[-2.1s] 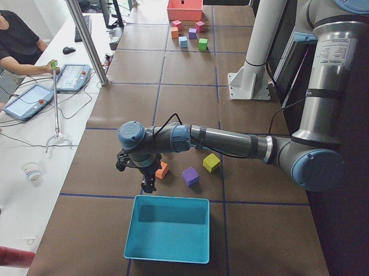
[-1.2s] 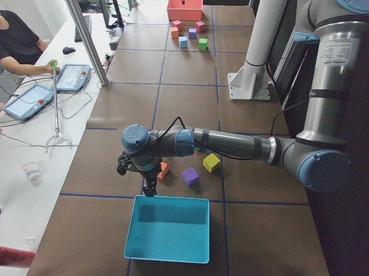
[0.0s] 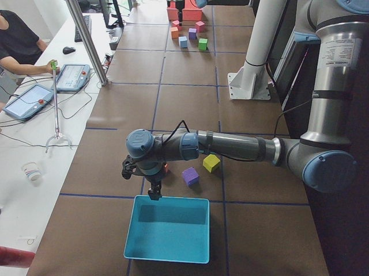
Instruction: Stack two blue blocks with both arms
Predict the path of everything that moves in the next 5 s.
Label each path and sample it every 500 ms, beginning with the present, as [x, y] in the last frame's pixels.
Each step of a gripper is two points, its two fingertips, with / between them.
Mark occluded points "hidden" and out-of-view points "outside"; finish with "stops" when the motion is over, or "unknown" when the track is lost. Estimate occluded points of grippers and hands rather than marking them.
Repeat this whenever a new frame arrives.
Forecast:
light blue block: [183, 42] [183, 42] [183, 42] [183, 42] [182, 41] [181, 47] [178, 71] [179, 77] [180, 81] stops
robot's left gripper: [160, 197]/[165, 176] [161, 197]/[165, 176] [160, 196]/[165, 176] [159, 194]/[164, 174] [159, 193]/[164, 172] [160, 190]/[165, 169] [164, 184]/[169, 164] [170, 180]/[175, 160] [171, 179]/[175, 159] [169, 175]/[174, 155] [160, 159]/[170, 143]
robot's right gripper: [178, 26]/[177, 21] [180, 37]/[179, 31] [181, 42]/[180, 36] [181, 45]/[179, 39] [181, 44]/[179, 40] [176, 54]/[177, 50] [175, 75]/[177, 70] [176, 84]/[178, 79] [178, 86]/[179, 81] [176, 75]/[177, 68] [175, 38]/[177, 34]

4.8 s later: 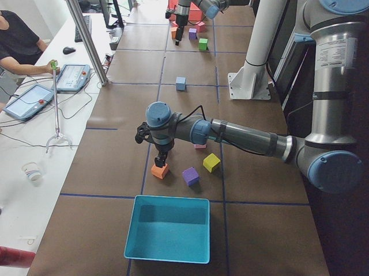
light blue block: hidden hidden [163, 145] [164, 144] [165, 143] [170, 121] [175, 95] [180, 71] [180, 73] stops
robot's left gripper: [163, 164]/[171, 147] [155, 151]/[166, 140] [156, 149]/[166, 138] [159, 148]/[169, 138] [160, 149]/[168, 140] [161, 114]/[164, 107] [175, 78]/[176, 72] [179, 76]/[180, 71] [178, 78]/[179, 73] stops
robot's right gripper: [175, 45]/[178, 41] [175, 31]/[177, 26] [178, 24]/[179, 19] stops

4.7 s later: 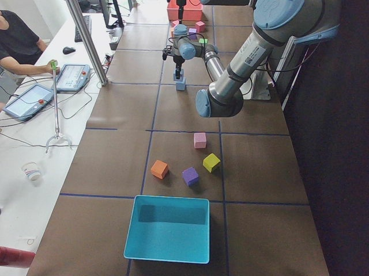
robot's left gripper: [178, 79]/[178, 74] [179, 80]/[180, 75] [180, 81]/[180, 76] [179, 82]/[180, 75] [178, 75]/[180, 66] [169, 76]/[172, 66] [149, 109]/[159, 99] [137, 148]/[150, 134] [140, 178]/[151, 160] [147, 186]/[155, 167] [146, 185]/[154, 166]
robot's right gripper: [178, 24]/[179, 19] [177, 25]/[178, 21] [177, 26]/[178, 21] [177, 26]/[178, 21] [177, 26]/[178, 21] [176, 22]/[176, 18] [173, 9]/[173, 5] outside outside stops

